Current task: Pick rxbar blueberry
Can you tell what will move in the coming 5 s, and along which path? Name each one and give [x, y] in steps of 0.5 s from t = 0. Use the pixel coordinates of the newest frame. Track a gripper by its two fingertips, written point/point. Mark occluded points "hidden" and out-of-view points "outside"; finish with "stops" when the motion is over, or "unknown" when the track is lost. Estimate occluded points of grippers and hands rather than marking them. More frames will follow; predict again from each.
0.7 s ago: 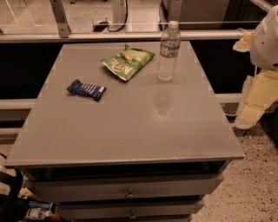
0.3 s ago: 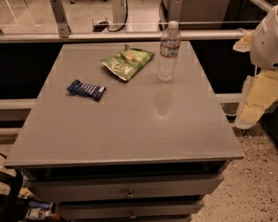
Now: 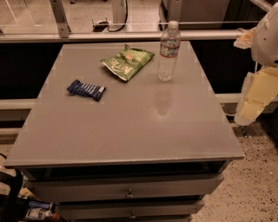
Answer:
robot gripper: [240, 122]/[235, 44] [210, 111]/[210, 43] [175, 108]/[178, 49] [146, 110]/[151, 56] [136, 110]/[141, 57] [127, 107]/[131, 57] [110, 109]/[119, 63] [98, 113]/[107, 69] [91, 115]/[99, 74] [87, 115]/[94, 77] [85, 113]/[90, 80]

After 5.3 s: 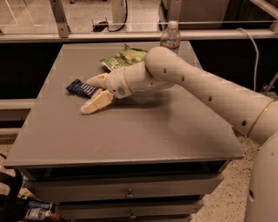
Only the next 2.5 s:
blue snack bar: [86, 90] [84, 98] [84, 97] [83, 90] [81, 82] [80, 77]
robot gripper: [83, 111]/[88, 82] [81, 105]/[84, 89] [81, 103]/[83, 88] [79, 96]/[81, 80] [78, 89]/[80, 72] [77, 84]/[79, 67]

